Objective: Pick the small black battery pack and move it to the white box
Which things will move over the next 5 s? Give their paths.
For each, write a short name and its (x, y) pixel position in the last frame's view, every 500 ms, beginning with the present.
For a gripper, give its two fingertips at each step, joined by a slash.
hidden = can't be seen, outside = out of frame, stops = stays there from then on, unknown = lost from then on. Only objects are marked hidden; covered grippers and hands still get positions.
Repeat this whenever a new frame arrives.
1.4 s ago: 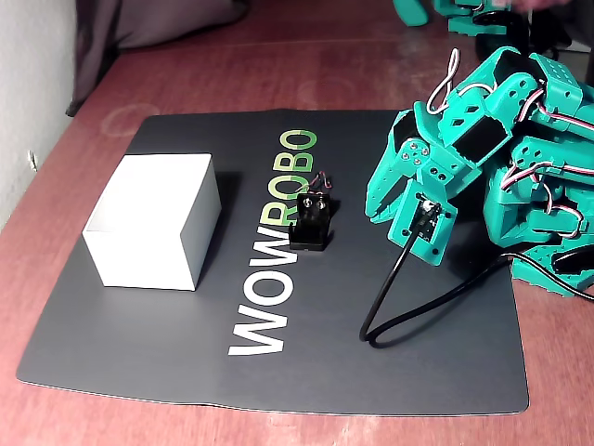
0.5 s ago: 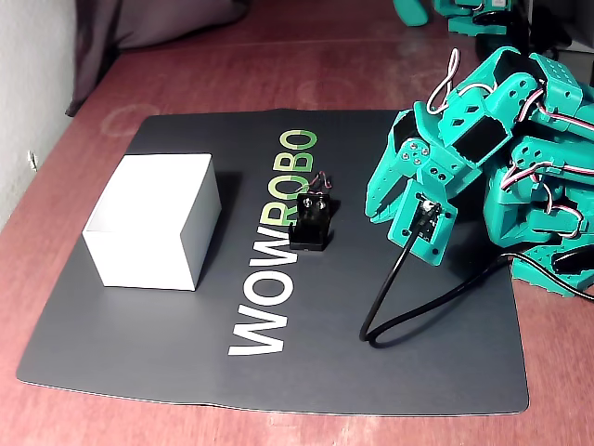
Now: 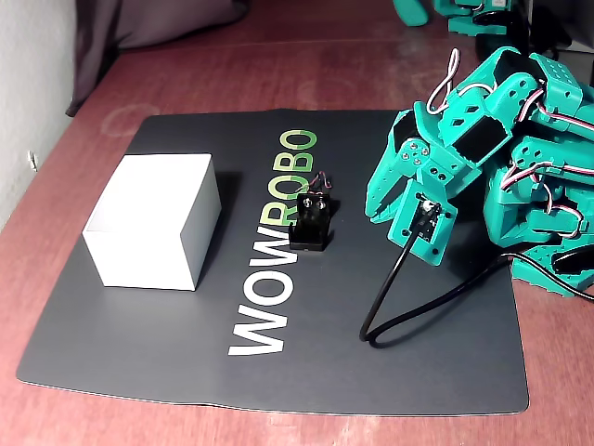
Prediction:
gripper: (369, 217)/(369, 217) (369, 217)/(369, 217) (369, 217)/(369, 217) (369, 217)/(369, 217) (369, 217)/(369, 217) (350, 174)/(350, 174) (319, 209)/(318, 209) (318, 224)/(303, 222) (328, 234)/(312, 233) (327, 244)/(312, 243) (327, 245)/(312, 244)

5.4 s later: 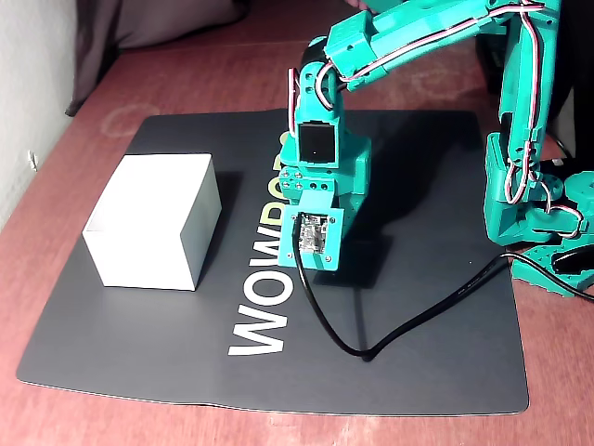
small black battery pack: hidden hidden hidden hidden hidden hidden (254, 181) (190, 140) (128, 95) (124, 134) (141, 206)
gripper: (333, 246)/(318, 244) (334, 245)/(326, 244) (337, 245)/(336, 245) (339, 231)/(339, 230) (338, 230)/(338, 230) (324, 211)/(323, 211) (264, 169)/(263, 169) (207, 124)/(207, 123) (147, 79)/(146, 79) (143, 124)/(142, 124) (153, 156)/(153, 156)

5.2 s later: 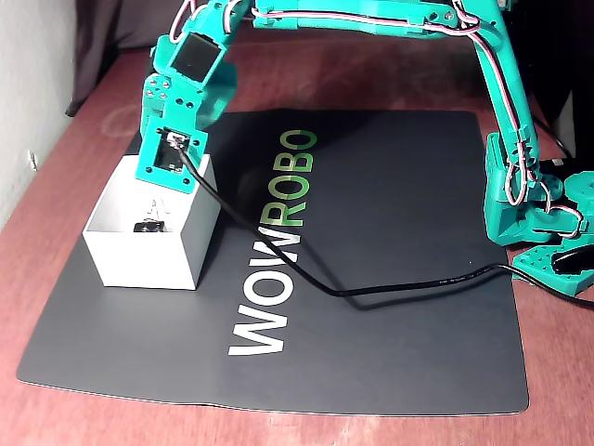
gripper: (154, 158)/(154, 158) (162, 179)/(162, 179) (197, 106)/(197, 105) (279, 119)/(278, 119) (347, 175)/(346, 175) (370, 185)/(321, 156) (379, 201)/(357, 188) (383, 217)/(383, 217) stops

